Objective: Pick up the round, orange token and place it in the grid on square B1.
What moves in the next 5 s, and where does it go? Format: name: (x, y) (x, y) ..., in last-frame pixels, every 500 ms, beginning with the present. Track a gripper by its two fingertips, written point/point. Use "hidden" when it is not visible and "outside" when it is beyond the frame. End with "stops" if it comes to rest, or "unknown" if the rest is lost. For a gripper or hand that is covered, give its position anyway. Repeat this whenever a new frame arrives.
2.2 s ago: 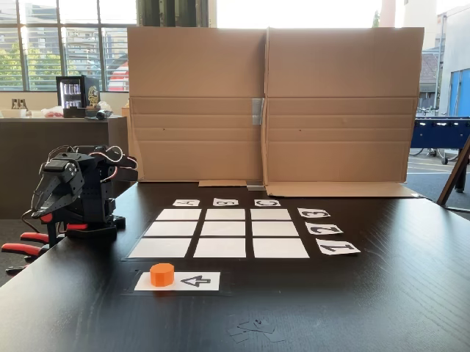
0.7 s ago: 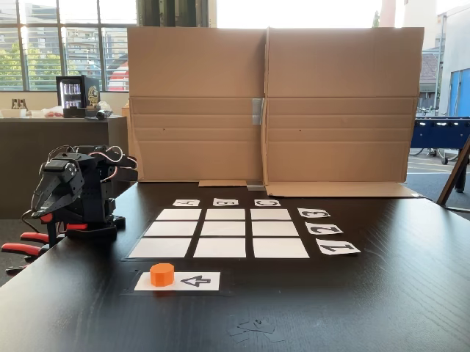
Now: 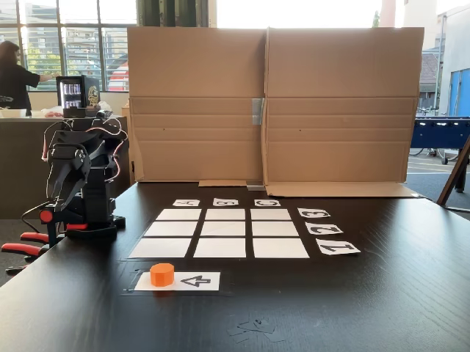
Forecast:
orange round token: (162, 275) (162, 275) (162, 275) (162, 275) (162, 275) (162, 275) (162, 275) (162, 275) (158, 274) (150, 260) (154, 213)
black robot gripper: (57, 212)/(56, 209) (84, 217)/(83, 215) (111, 222)/(111, 220) (133, 229)/(136, 225) (139, 242)/(153, 227) (144, 255)/(170, 230) (149, 267)/(185, 234) (151, 272)/(187, 255) (151, 272)/(174, 279) (147, 260)/(162, 267) (146, 216)/(169, 218)

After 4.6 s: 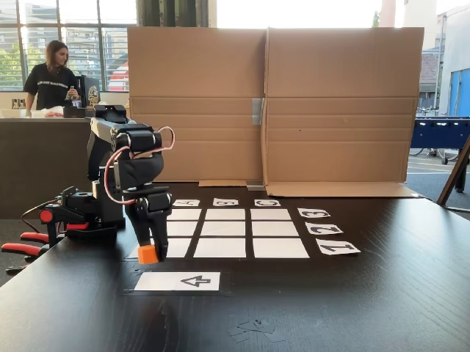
orange round token: (149, 254) (156, 203) (180, 188) (204, 187) (213, 209) (214, 225) (214, 237) (215, 240) stops
black robot gripper: (146, 254)/(162, 261) (146, 207)/(171, 207) (171, 197)/(195, 190) (195, 196)/(217, 188) (203, 217)/(225, 212) (204, 231)/(226, 227) (204, 242)/(226, 240) (200, 242)/(240, 222) (196, 240)/(257, 196) (175, 187)/(208, 100) (53, 107)/(85, 16)

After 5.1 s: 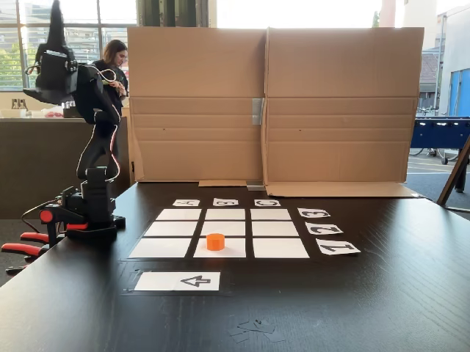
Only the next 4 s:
black robot gripper: (23, 90)/(57, 0) (17, 158)/(18, 148) (39, 220)/(37, 216) stops

